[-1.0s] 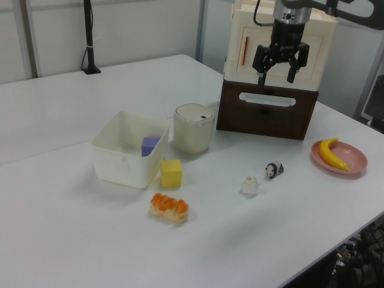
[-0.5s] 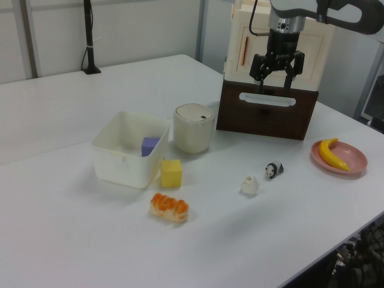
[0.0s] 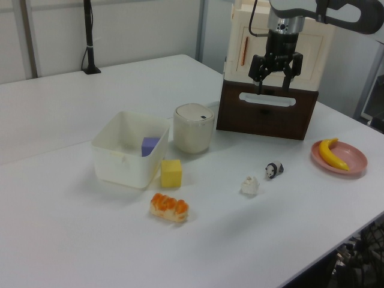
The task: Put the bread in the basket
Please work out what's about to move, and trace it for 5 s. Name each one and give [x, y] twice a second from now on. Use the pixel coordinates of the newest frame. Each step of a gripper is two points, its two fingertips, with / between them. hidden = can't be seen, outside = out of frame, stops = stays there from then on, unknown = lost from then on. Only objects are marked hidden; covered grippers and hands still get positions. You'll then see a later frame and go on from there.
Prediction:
orange-topped bread: [169, 208] [169, 208] [169, 208] [169, 208] [169, 208] [169, 208] [169, 208] [169, 208] [169, 208] [169, 205] [166, 195]
gripper: [285, 91]/[259, 94] [285, 93]/[265, 95] [269, 102]/[269, 102] [260, 107]/[260, 107] [252, 113]/[252, 113] [235, 123]/[235, 123] [195, 151]/[195, 151] [180, 172]/[180, 172] [185, 171]/[174, 182] [180, 196]/[165, 215] [175, 203]/[169, 211]

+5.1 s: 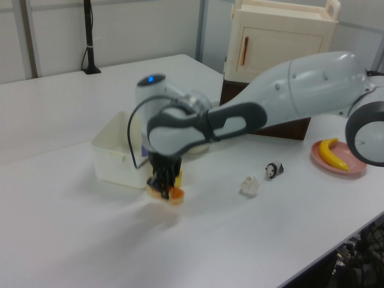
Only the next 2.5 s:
orange-topped bread: [165, 193] [160, 152] [156, 126] [136, 148] [124, 158] [123, 158]
gripper: [171, 192]/[166, 198] [165, 155]/[162, 157] [161, 126]/[158, 126] [163, 125]/[139, 123] [183, 123]/[156, 125] [239, 112]/[214, 117]

